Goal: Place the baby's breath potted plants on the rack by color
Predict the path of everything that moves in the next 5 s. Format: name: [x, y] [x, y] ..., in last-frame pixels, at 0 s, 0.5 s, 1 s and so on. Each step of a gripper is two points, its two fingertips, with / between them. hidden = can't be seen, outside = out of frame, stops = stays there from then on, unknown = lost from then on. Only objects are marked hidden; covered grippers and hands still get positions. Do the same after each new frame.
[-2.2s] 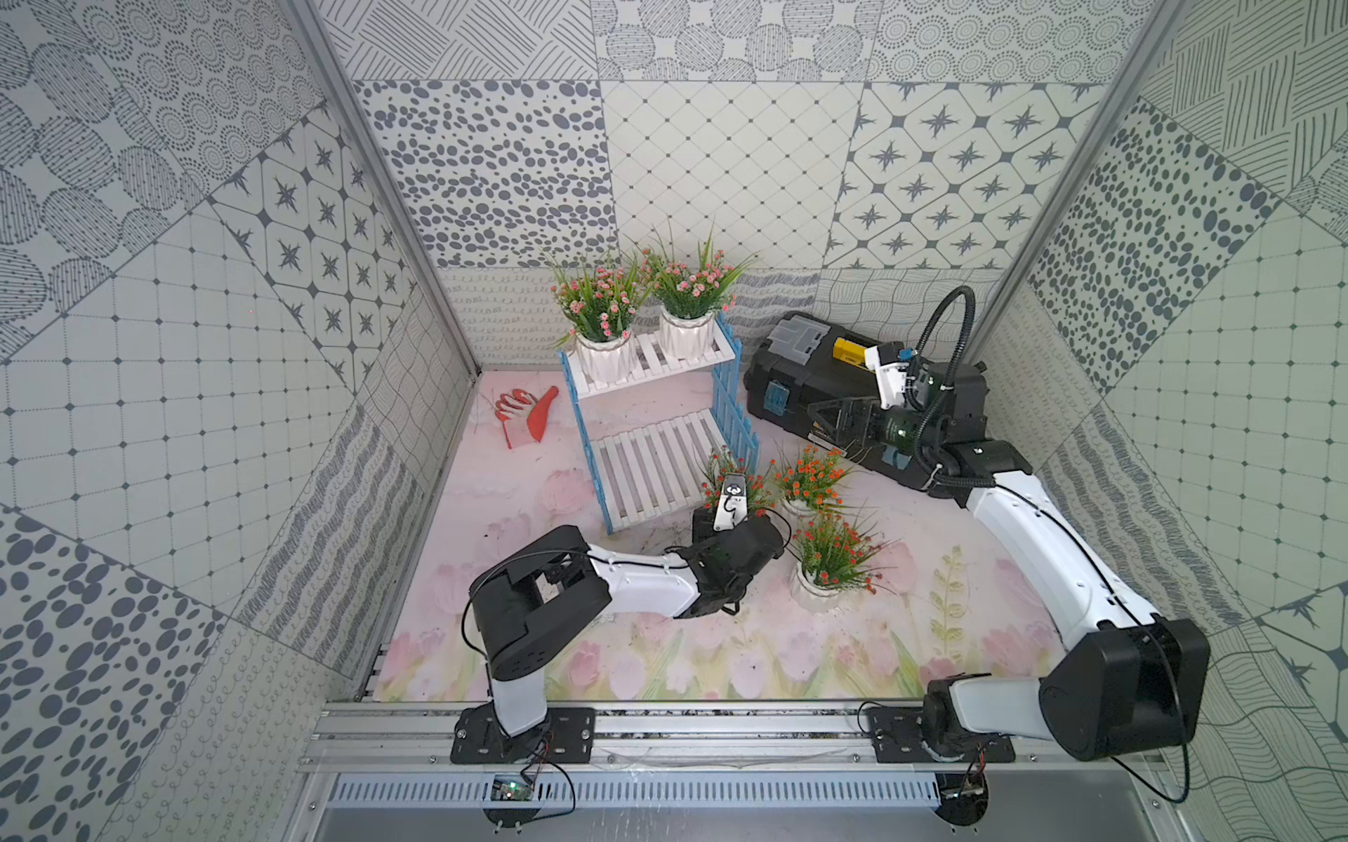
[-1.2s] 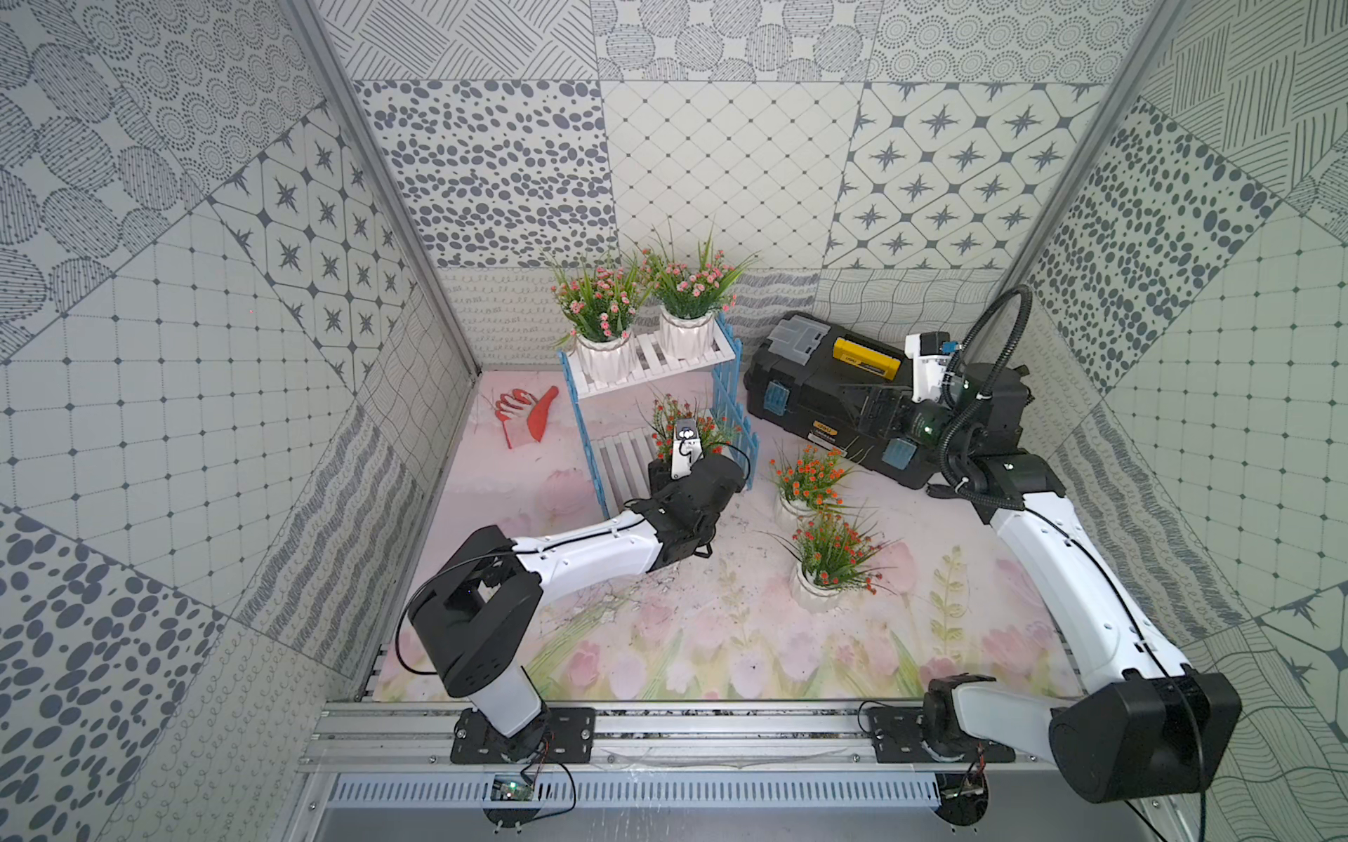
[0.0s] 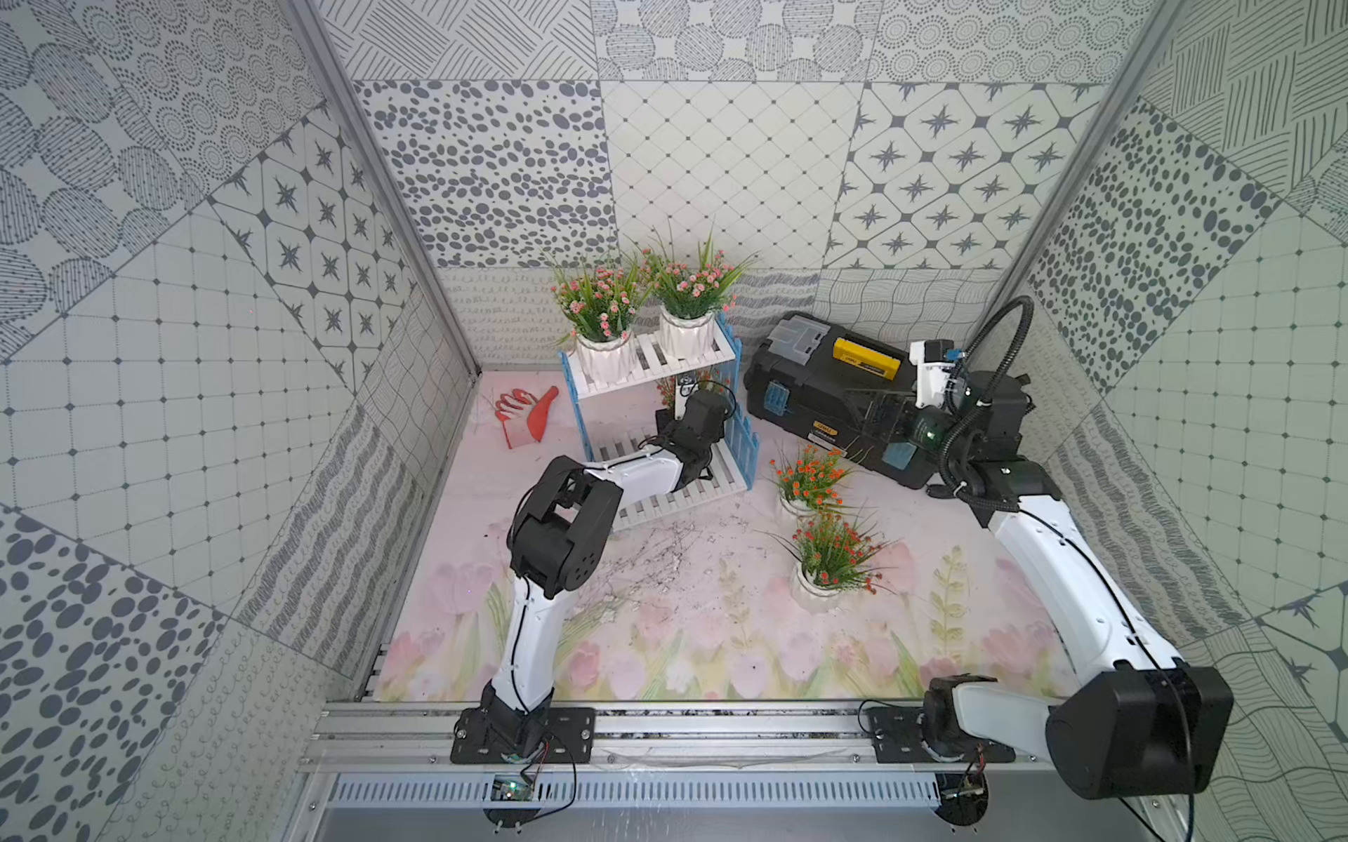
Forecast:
robot's left gripper: [673, 410]/[711, 406] [677, 410]/[715, 408] [673, 419]/[719, 416] [668, 433]/[716, 431] [662, 469]/[712, 482] [725, 546]/[759, 585] [780, 556]/[806, 605] [802, 556]/[824, 607] [817, 554]/[837, 603] [834, 550]/[853, 600] [838, 550]/[855, 594]

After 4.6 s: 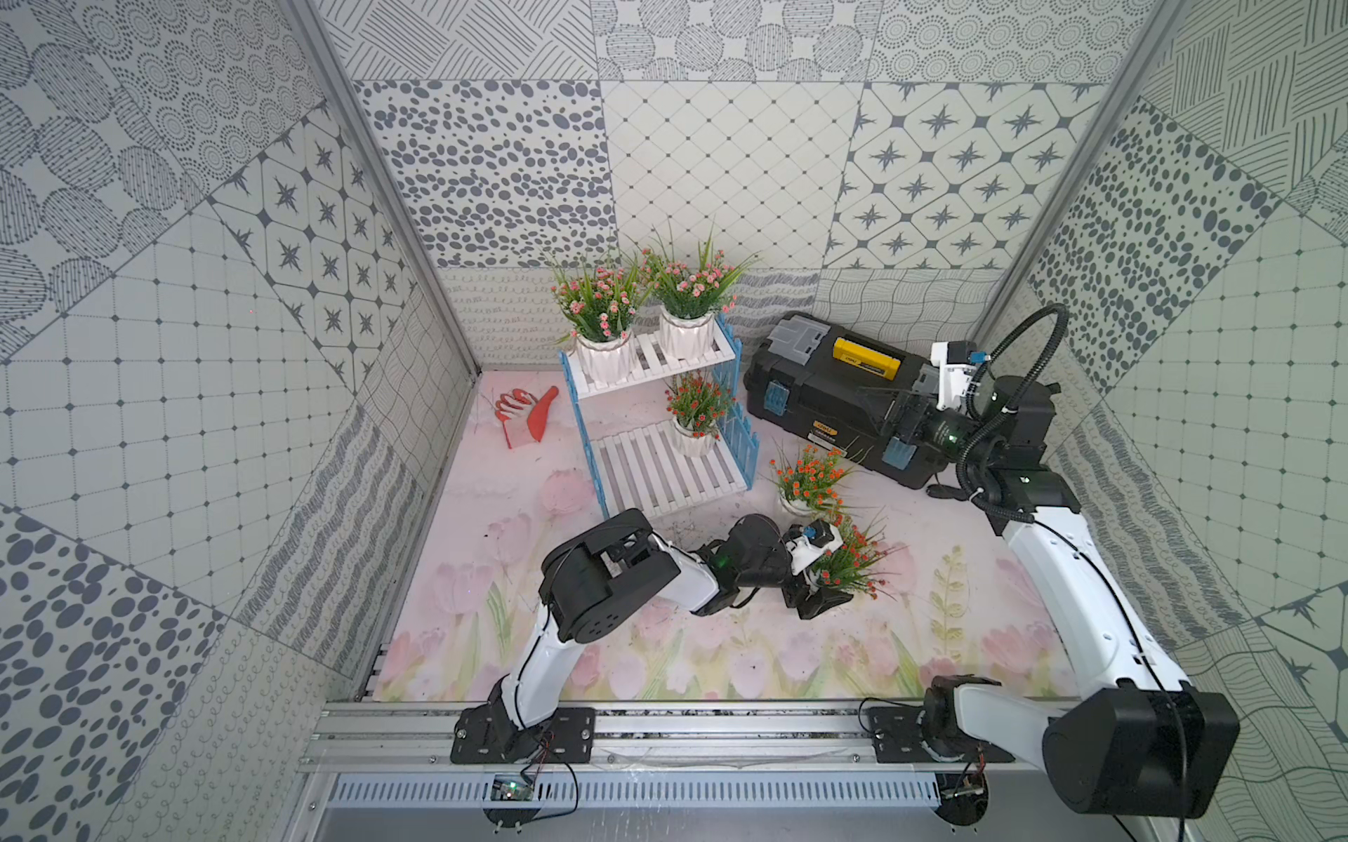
red-flowered potted plant: [840, 558] [826, 551] [801, 536] [741, 495] [682, 455] [633, 430] [621, 427] stops
robot's left gripper: [835, 552]/[854, 600] [836, 550]/[854, 593] [790, 528]/[817, 567] [707, 482]/[748, 503] [664, 456]/[709, 456] [621, 442]/[662, 426] [604, 444]/[642, 426] [601, 441]/[638, 423] [603, 445]/[644, 425] [609, 450]/[652, 431] [615, 463]/[659, 448]

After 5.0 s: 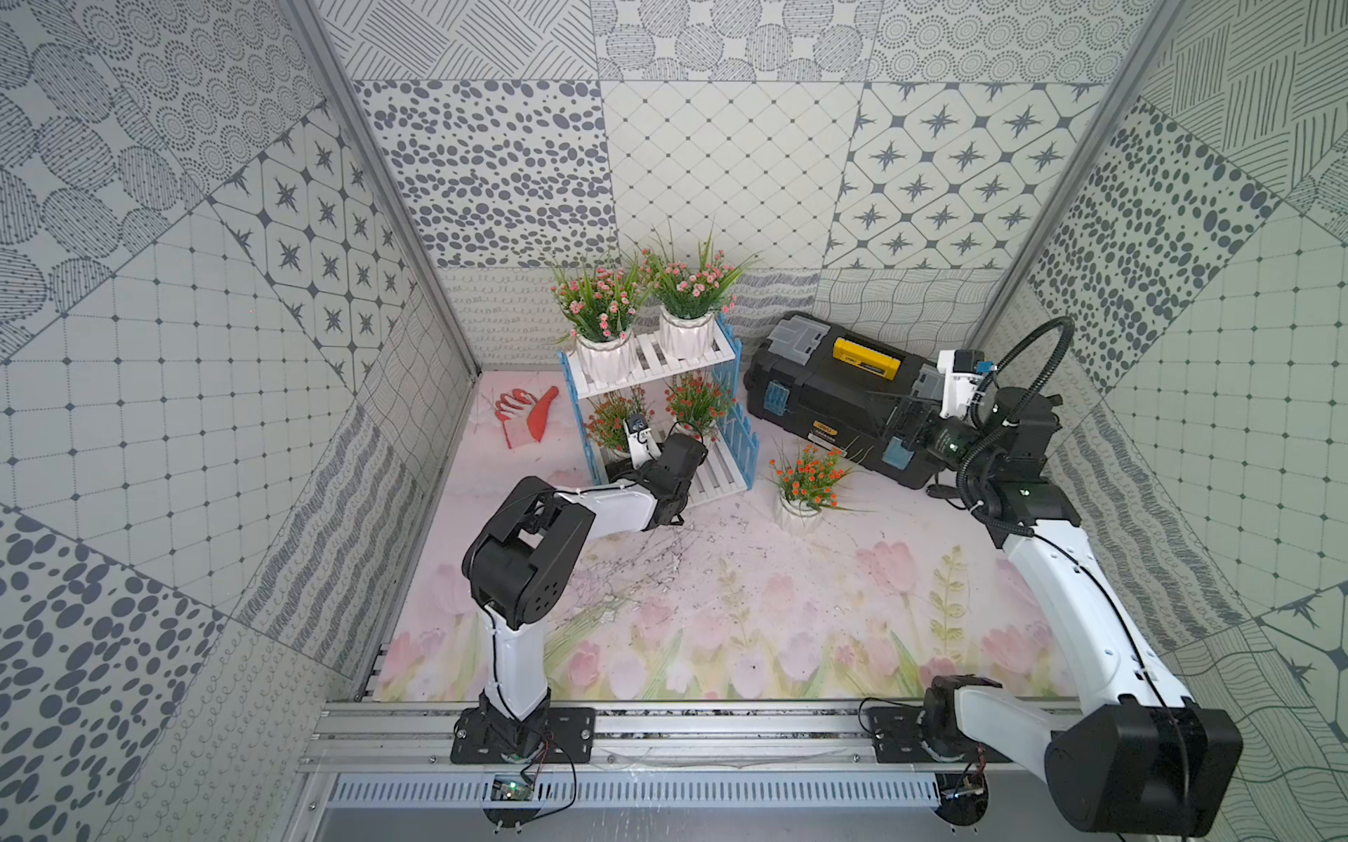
orange-flowered potted plant: [807, 484] [807, 484] [807, 484] [807, 484] [807, 484] [806, 483] [805, 480] [805, 474] [811, 470] [786, 476] [738, 474]
robot's left gripper: [614, 463]/[659, 447] [630, 465]/[680, 456] [650, 480]/[704, 484] [652, 492]/[705, 498] [647, 500]/[698, 505] [645, 499]/[696, 503] [643, 499]/[694, 502] [641, 500]/[693, 503] [640, 499]/[692, 502] [632, 487]/[684, 489] [605, 483]/[658, 483]
robot's right gripper: [863, 396]/[899, 401] [839, 417]/[876, 419] [780, 484]/[825, 468] [765, 563]/[814, 552] [771, 520]/[820, 519] [775, 508]/[823, 509] [776, 497]/[824, 499] [778, 490]/[821, 491] [784, 487]/[828, 486] [768, 498]/[811, 487] [706, 505]/[745, 486]

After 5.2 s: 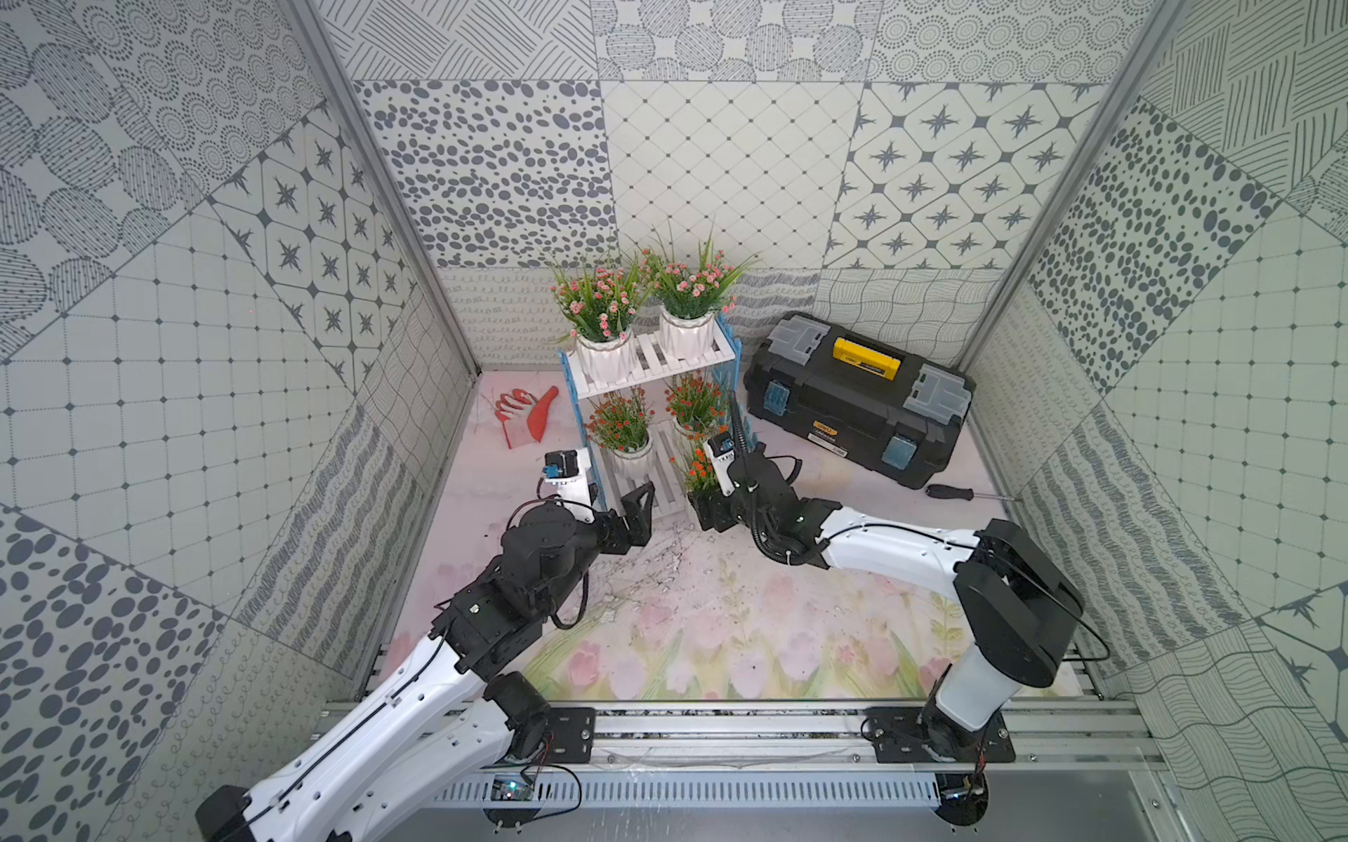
orange-flowered potted plant: [712, 472] [689, 457] [680, 450] stops
robot's left gripper: [597, 486]/[650, 485] [588, 490]/[642, 489] [585, 494]/[639, 492] [585, 495]/[639, 493] [586, 496]/[640, 493] [584, 500]/[638, 497] [577, 500]/[630, 494] [500, 508]/[554, 482] [497, 514]/[551, 495] [527, 517]/[577, 513] [533, 496]/[582, 494]
robot's right gripper: [689, 495]/[728, 476] [668, 478]/[706, 459] [660, 472]/[697, 453] [657, 465]/[699, 444] [659, 466]/[701, 445] [666, 472]/[707, 449] [709, 472]/[752, 444] [838, 465]/[892, 461] [864, 480]/[917, 486] [877, 486]/[929, 493] [863, 488]/[912, 492]

